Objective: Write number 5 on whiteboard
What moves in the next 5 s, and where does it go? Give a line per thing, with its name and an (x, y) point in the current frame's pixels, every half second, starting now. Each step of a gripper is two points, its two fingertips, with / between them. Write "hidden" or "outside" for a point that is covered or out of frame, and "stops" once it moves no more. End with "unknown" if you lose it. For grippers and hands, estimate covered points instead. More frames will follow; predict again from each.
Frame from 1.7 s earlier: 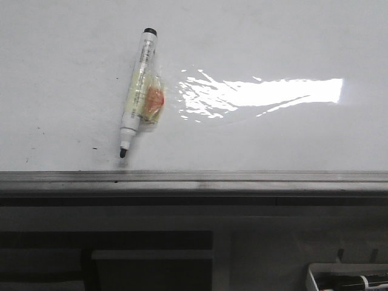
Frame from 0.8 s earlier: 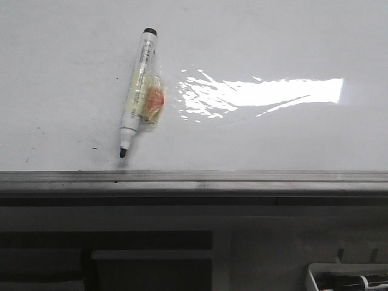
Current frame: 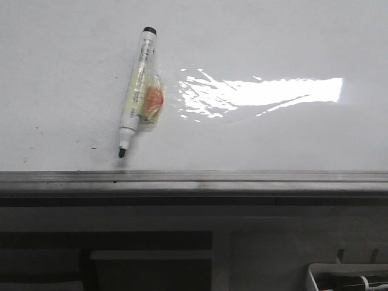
white marker with taped red magnet: (138, 93) (138, 93) (138, 93) (136, 93) (162, 100) (220, 130) (214, 153) (209, 166) (207, 179) (200, 146) (201, 64)
robot's left gripper: outside outside (66, 103)/(97, 92) (115, 123)/(143, 119) (150, 119)/(157, 121) (172, 176)/(172, 190) (175, 186)/(174, 199) (171, 194)/(170, 208) (167, 199)/(165, 222) (146, 92)/(156, 144) outside
robot's right gripper: outside outside outside outside outside outside (255, 71)/(274, 53) (214, 86)/(224, 78) (213, 93)/(220, 88) (205, 80)/(213, 74) (228, 8)/(236, 4)

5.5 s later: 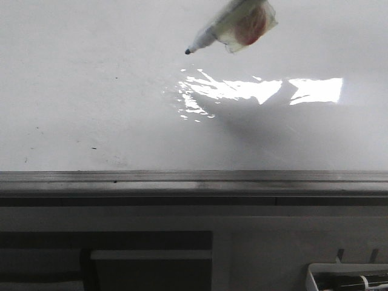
white marker with taped red magnet: (241, 8) (244, 36) (246, 64) (263, 101) (261, 111) (238, 105) (251, 59) (256, 64) (279, 63) (301, 47) (259, 53)
robot's left gripper: outside outside outside outside outside outside outside outside outside outside (25, 71)/(18, 84)
robot's right gripper: outside (260, 12)/(267, 9) (262, 26)/(269, 23) (274, 55)/(282, 52) (282, 69)/(289, 67) (250, 51)/(258, 49) (270, 19)/(278, 18) (269, 22)/(277, 21) (308, 30)/(316, 30) outside outside

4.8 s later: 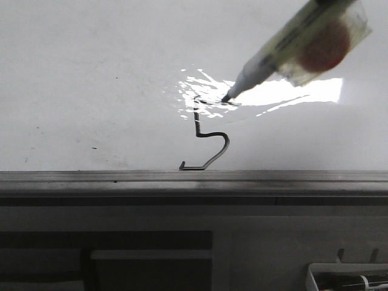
white marker with taped red magnet: (303, 29) (192, 88) (172, 110) (170, 115) (176, 116) (180, 103) (182, 94) (184, 94) (186, 84) (139, 87) (133, 81)
robot's left gripper: outside (101, 101)/(95, 121) (128, 112)/(131, 130) (142, 123)/(144, 142) (151, 65)/(148, 79) (115, 119)/(99, 141) (142, 130)/(141, 150) (161, 139)/(162, 148) (167, 136)/(170, 140) (134, 132)/(142, 131) (136, 122)/(144, 121)
robot's right gripper: outside (183, 7)/(186, 0) (181, 24)/(184, 16) (179, 24)/(182, 17) (185, 38)/(189, 30) (201, 28)/(205, 22) (193, 26)/(198, 20) (193, 31)/(198, 25) outside outside outside

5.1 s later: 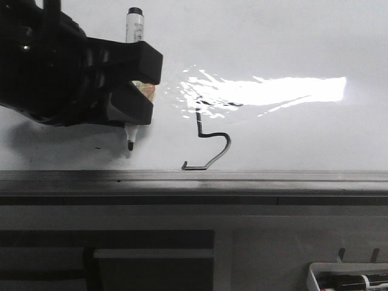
white marker with taped red magnet: (134, 79) (135, 87) (136, 94) (130, 91) (129, 88) stops
robot's left gripper: (138, 124)/(146, 123) (133, 127)/(160, 122) (127, 120)/(168, 110) (90, 66)/(132, 41) outside stops

